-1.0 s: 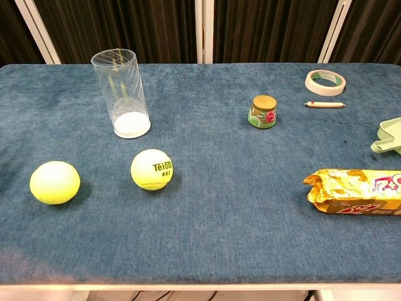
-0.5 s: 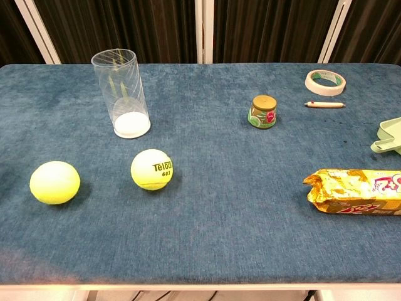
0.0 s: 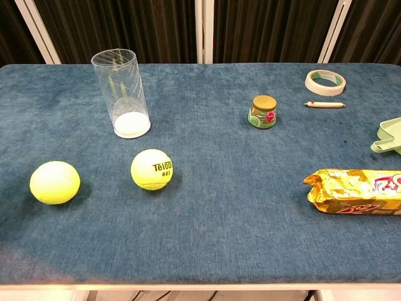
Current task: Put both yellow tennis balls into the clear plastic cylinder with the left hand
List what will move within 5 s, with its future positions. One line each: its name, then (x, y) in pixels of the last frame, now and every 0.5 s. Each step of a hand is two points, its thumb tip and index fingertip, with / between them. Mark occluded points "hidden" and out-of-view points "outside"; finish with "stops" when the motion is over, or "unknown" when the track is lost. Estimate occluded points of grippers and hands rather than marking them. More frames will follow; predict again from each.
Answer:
plain yellow tennis ball: (55, 182) (55, 182) (56, 181) (58, 176) (49, 88) (86, 32) (104, 41) (112, 62) (126, 106) hidden (128, 115)
white and black robot hand: outside (20, 224)/(67, 139) (44, 221)/(81, 152) (61, 199)/(77, 161) (56, 113)/(66, 69) (95, 56)/(101, 15) (110, 62)/(121, 23) (114, 79)/(140, 33) (125, 118)/(174, 63) (141, 174)/(190, 115) (141, 191)/(183, 142)

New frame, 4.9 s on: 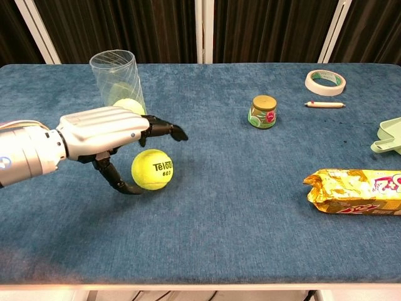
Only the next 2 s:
yellow tennis ball with black lettering: (152, 169) (154, 167) (145, 60) (86, 37) (103, 45)
white and black robot hand: (141, 191)/(186, 139) (143, 189)/(170, 154) (132, 87)/(158, 34) (86, 60)/(98, 18) (88, 62)/(111, 23)

